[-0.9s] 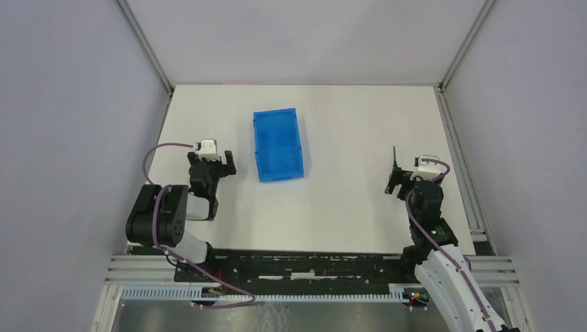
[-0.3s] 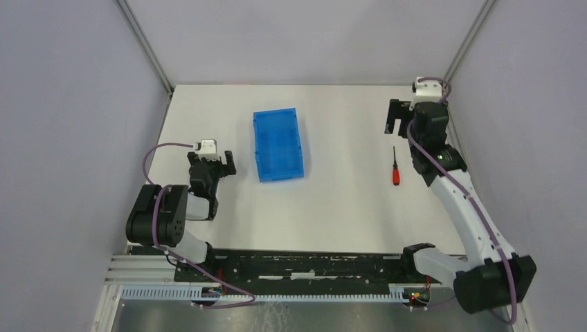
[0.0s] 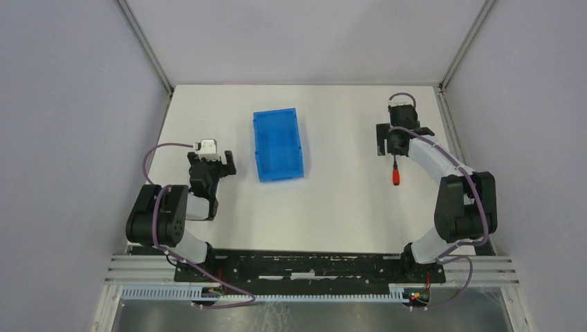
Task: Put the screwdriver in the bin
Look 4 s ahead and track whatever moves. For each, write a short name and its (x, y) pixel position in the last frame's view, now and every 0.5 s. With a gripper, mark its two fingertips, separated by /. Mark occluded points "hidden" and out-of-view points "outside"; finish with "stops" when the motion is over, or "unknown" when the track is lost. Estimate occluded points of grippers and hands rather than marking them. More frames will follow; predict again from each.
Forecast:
red-handled screwdriver: (395, 166) (395, 166) (401, 114) (310, 133) (271, 148) (270, 155) stops
robot's right gripper: (385, 151)/(410, 149) (395, 168)/(395, 168) (400, 114)/(401, 114) (284, 128)/(284, 128) (274, 152)/(275, 152) (270, 148)/(278, 145) (319, 115)/(347, 106) (370, 185)/(396, 182) (373, 180)/(400, 178)

